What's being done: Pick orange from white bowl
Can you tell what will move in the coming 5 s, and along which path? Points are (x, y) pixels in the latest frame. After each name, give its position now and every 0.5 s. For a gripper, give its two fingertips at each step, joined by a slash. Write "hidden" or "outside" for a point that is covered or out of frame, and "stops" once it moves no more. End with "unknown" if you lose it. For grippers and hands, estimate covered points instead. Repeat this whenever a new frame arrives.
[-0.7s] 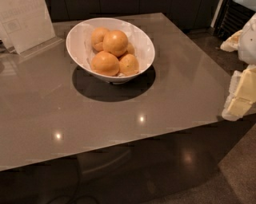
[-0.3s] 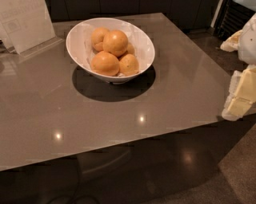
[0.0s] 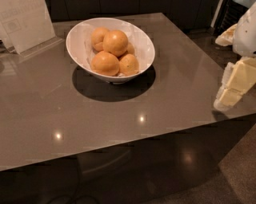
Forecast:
robot gripper: (220, 106)/(218, 42) (198, 88)/(198, 33) (185, 77)/(185, 27) (175, 70)/(175, 24) (161, 65)/(162, 23) (144, 61)/(143, 27) (142, 59)/(142, 29) (138, 58)/(140, 31) (134, 57)/(135, 31) (129, 56)/(129, 30) (120, 55)/(120, 30)

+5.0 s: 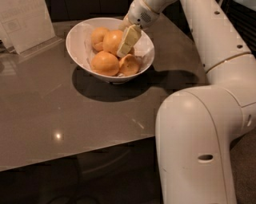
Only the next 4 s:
orange: (116, 43) (115, 43) (114, 43) (113, 42) (117, 41) (122, 39) (125, 35) (130, 32) (137, 37)
robot gripper: (120, 55)/(120, 30) (117, 55)/(117, 31) (114, 56)/(114, 31) (113, 54)/(114, 32) (117, 53)/(119, 31) (122, 51)/(123, 30) (124, 47)/(126, 26) (129, 46)/(130, 23) (135, 53)/(136, 27)

